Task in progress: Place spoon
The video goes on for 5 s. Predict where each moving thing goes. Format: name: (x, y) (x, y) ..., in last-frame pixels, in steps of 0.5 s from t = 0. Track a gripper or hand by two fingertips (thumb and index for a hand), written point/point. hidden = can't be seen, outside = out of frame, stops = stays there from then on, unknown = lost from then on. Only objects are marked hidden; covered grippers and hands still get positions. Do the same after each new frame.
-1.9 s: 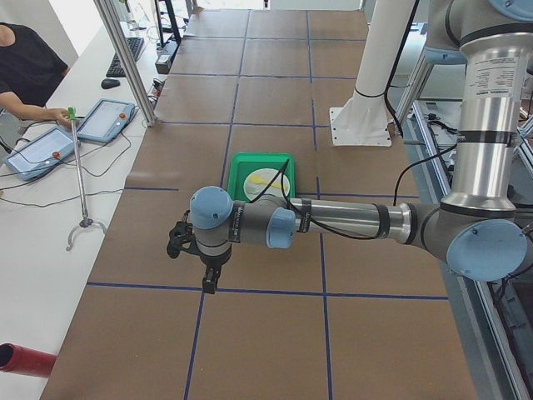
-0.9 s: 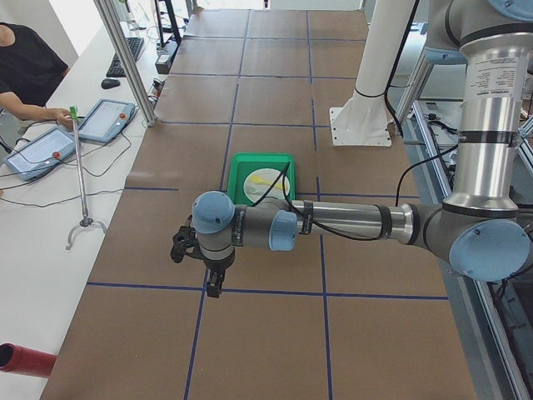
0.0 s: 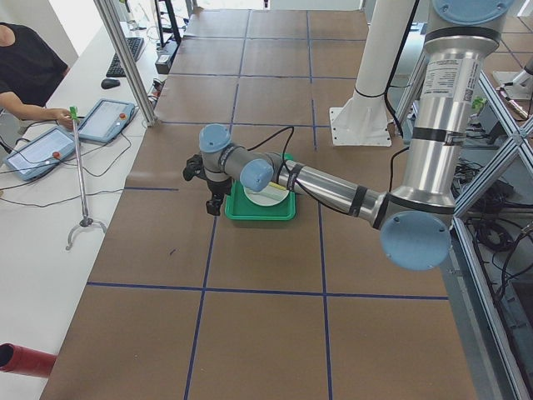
yellow plastic spoon: (268, 182) (268, 182) (268, 182) (268, 182) (268, 182) (268, 182) (267, 179) (265, 171) (263, 163) stops
reacher tool with green handle: (81, 178) (81, 178) (81, 178) (82, 175) (83, 173) (83, 171) (84, 170) stops
robot gripper: (212, 215)/(216, 212) (235, 197)/(238, 194) (252, 184)/(256, 181) (256, 185)/(259, 182) (259, 187)/(263, 183) (262, 186)/(265, 183) (263, 181)/(265, 178) (263, 173)/(264, 170) (262, 166)/(264, 162) (262, 164)/(263, 161) (256, 167)/(257, 164)
human hand: (70, 112)/(74, 118) (70, 112)/(74, 118) (70, 112)/(75, 117) (72, 111)/(77, 116) (74, 110)/(79, 116) stops

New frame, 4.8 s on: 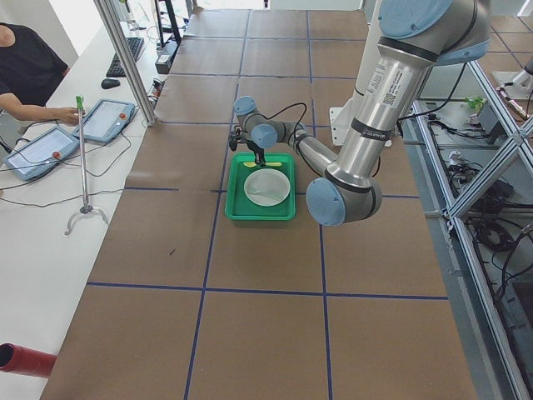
robot gripper: (261, 166)/(262, 162) (249, 168)/(249, 165) (236, 171)/(236, 168) (224, 177)/(225, 174) (221, 215)/(223, 212) (219, 253)/(221, 249) (218, 284)/(220, 280) (221, 290)/(223, 285) (226, 296)/(228, 292) (229, 299)/(230, 294) (231, 301)/(232, 297)

